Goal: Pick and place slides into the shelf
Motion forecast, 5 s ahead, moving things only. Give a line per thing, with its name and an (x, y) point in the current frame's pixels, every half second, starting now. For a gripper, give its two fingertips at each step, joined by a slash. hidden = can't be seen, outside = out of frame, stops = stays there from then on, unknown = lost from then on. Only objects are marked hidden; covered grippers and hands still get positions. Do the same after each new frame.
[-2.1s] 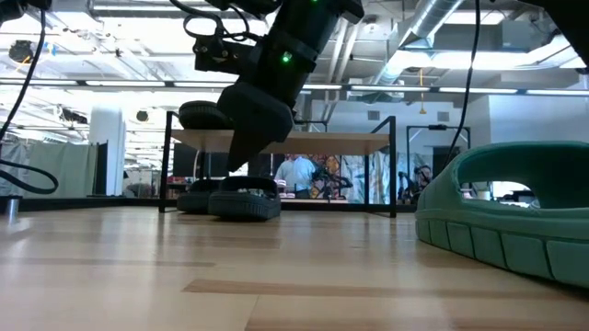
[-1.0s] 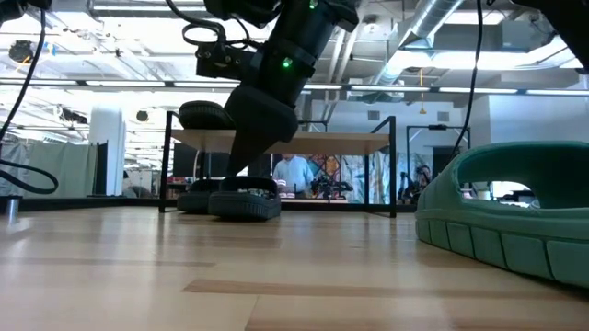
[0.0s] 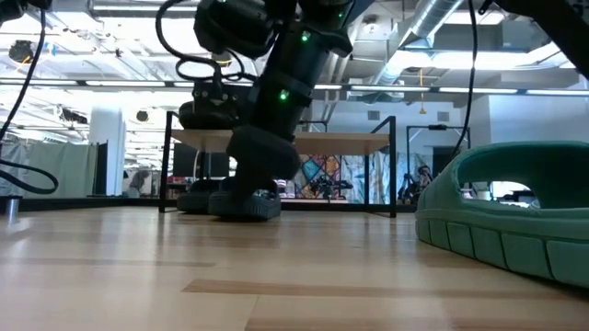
black slide sandal: (244, 200) (248, 200) (254, 200) stops
robot's left gripper: outside outside outside outside outside outside outside outside outside outside (234, 10)/(238, 1)
robot's right gripper: (230, 205)/(230, 205) (237, 204)/(237, 204) (246, 203)/(246, 203) (244, 197)/(244, 197) (246, 195)/(246, 195) (240, 197)/(240, 196) (246, 193)/(247, 187) (258, 113)/(260, 111) (321, 33)/(322, 34) outside outside

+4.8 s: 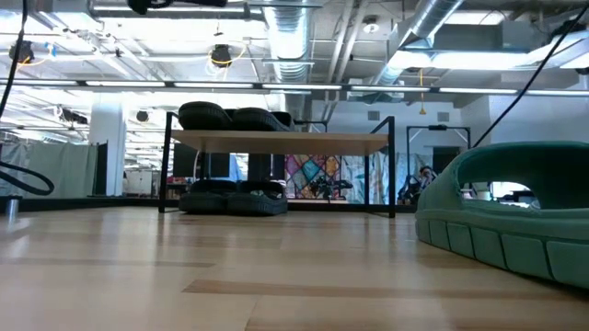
green slide sandal: (514, 213) (514, 213) (514, 213) (514, 213) (514, 213) (514, 213) (514, 213) (513, 213) (503, 203) (467, 189) (414, 180)
robot's left gripper: (225, 2)/outside (248, 25)/(250, 18) (246, 50)/(247, 48) (246, 59)/(247, 58) (248, 62)/(248, 60) (255, 50)/(254, 46) (256, 49)/(254, 45) (252, 56)/(251, 52) (253, 60)/(253, 57) (235, 81)/(235, 79) (213, 52)/(214, 48)
robot's right gripper: outside (443, 0)/(437, 8) (465, 22)/(458, 31) (547, 36)/(526, 52) (527, 19)/(500, 33) (524, 41)/(495, 50) (525, 126)/(498, 123) (523, 181)/(500, 169) (476, 185)/(474, 183) (436, 169)/(436, 168) (380, 161)/(380, 160)

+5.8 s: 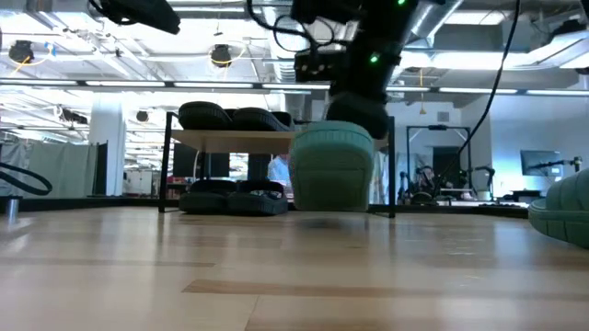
green slide sandal: (332, 166) (315, 175) (305, 175) (308, 180) (309, 184) (304, 193) (301, 199) stops
robot's right gripper: (330, 159)/(330, 159) (316, 161)/(316, 161) (304, 159)/(304, 159) (303, 165)/(303, 164) (302, 168)/(302, 165) (302, 171)/(305, 164) (309, 176)/(312, 168) (305, 172)/(307, 165) (281, 177)/(284, 170) (278, 171)/(279, 169) (277, 171)/(277, 171)

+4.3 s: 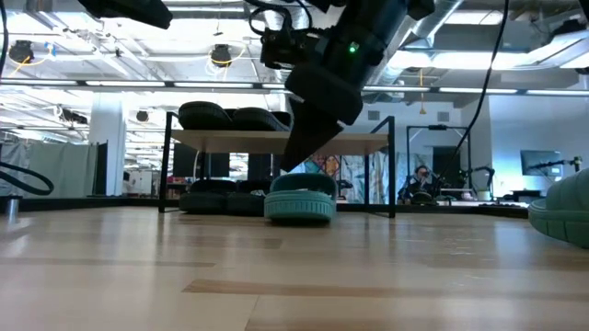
green slide sandal: (300, 199) (300, 199) (300, 199) (300, 199) (300, 199) (306, 199) (315, 200) (314, 200) (310, 200) stops
robot's right gripper: (280, 174)/(283, 169) (274, 170)/(275, 169) (281, 193)/(281, 193) (282, 193)/(283, 190) (285, 198)/(286, 195) (296, 205)/(296, 202) (304, 204)/(304, 204) (306, 204)/(306, 204) (308, 203)/(308, 203) (302, 199)/(302, 199) (288, 199)/(288, 199)

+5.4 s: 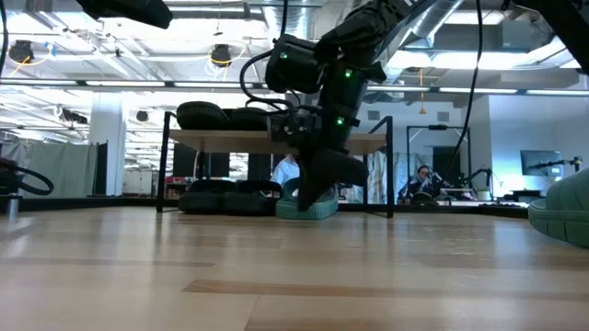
robot's right gripper: (300, 214)/(300, 214) (313, 214)/(313, 214) (304, 205)/(304, 205) (290, 203)/(290, 203) (295, 207)/(294, 207) (296, 211)/(293, 202) (286, 186)/(283, 176) (310, 111)/(312, 109) (371, 77)/(375, 80) (455, 52)/(458, 62) outside

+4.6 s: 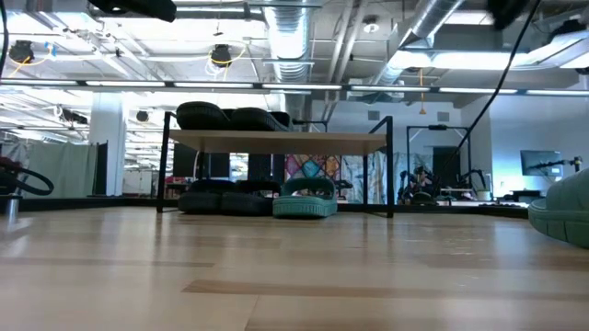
green slide sandal: (566, 211) (566, 211) (566, 211) (566, 211) (566, 211) (566, 211) (566, 212) (562, 202) (541, 154) (490, 129) (402, 143)
robot's right gripper: (478, 43)/(481, 55) outside outside outside outside outside outside outside (561, 136)/(561, 136) (457, 117)/(457, 116) (375, 134)/(375, 134)

